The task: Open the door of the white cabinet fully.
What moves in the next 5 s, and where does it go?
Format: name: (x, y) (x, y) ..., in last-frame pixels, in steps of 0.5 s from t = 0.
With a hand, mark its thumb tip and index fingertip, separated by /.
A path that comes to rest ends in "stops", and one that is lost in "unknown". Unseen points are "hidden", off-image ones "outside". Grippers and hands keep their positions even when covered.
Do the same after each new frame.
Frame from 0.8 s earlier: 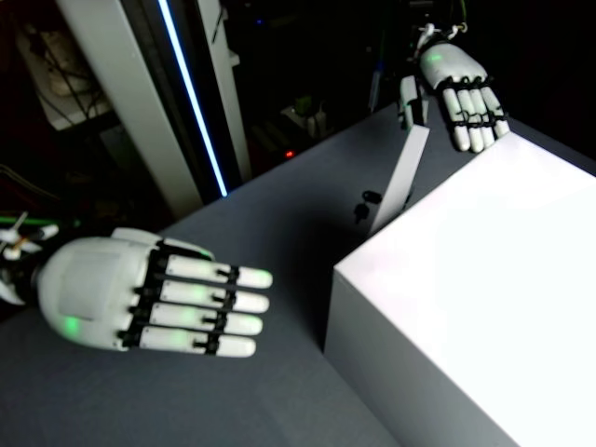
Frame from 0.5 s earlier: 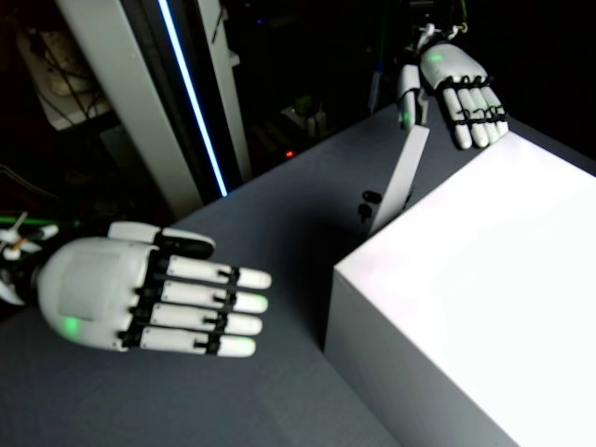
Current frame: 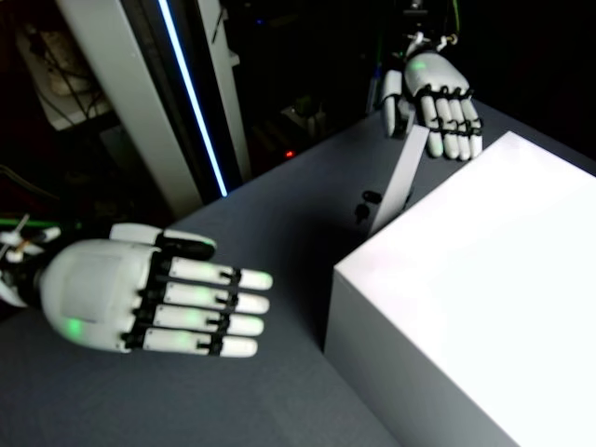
white cabinet door: (388, 207) (388, 207) (387, 207) (377, 207) (351, 210) (331, 214) (316, 222) (300, 231) (285, 241) (277, 246) (276, 247)
right robot hand: (391, 135)/(436, 156) (386, 145)/(432, 167) (381, 149)/(424, 174) (370, 148)/(408, 177) (355, 151)/(384, 183) (335, 155)/(353, 188) (315, 158)/(323, 189) (298, 161)/(299, 189) (287, 163)/(280, 193) (278, 166)/(266, 195) (302, 160)/(301, 191)

